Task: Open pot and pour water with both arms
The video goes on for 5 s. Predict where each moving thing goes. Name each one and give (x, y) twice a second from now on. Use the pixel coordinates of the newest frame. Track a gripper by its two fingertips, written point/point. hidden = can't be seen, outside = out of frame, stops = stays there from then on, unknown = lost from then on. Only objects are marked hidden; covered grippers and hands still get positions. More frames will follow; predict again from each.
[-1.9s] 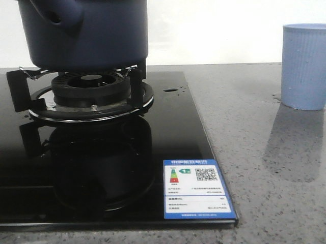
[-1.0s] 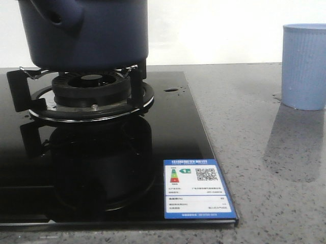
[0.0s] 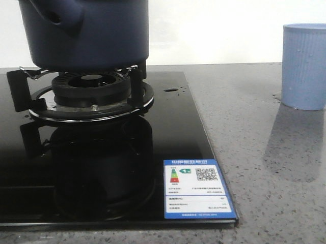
light blue ribbed cup: (305, 67) (305, 67) (305, 67) (305, 67) (305, 67) (305, 67) (305, 67) (307, 66) (304, 63) (295, 51) (261, 12)
right gripper: outside outside outside (313, 63)/(325, 57) (296, 78)/(325, 68) (287, 81)/(325, 71) (281, 81)/(325, 71) (281, 79)/(322, 71) (277, 77)/(319, 70) (268, 64)/(311, 57) (248, 17)/(291, 12)

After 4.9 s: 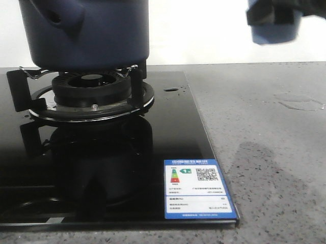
light blue ribbed cup: (275, 15) (202, 1) (190, 1) (180, 1) (173, 1) hidden hidden hidden hidden hidden hidden
right gripper: (248, 17)/(291, 12) outside outside outside (155, 2)/(171, 0) outside outside outside outside outside outside

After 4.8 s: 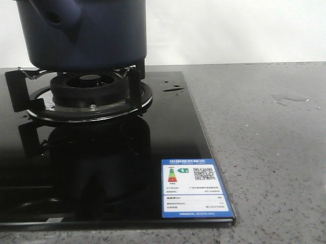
light blue ribbed cup: hidden hidden hidden (311, 11) (309, 33) (304, 55) (304, 63) stops
right gripper: outside outside outside (296, 2)/(325, 0) (292, 40)/(324, 35) (284, 69)/(318, 62) (284, 78)/(318, 69) (290, 84)/(321, 74) (298, 89)/(324, 79) (315, 84)/(325, 79) outside

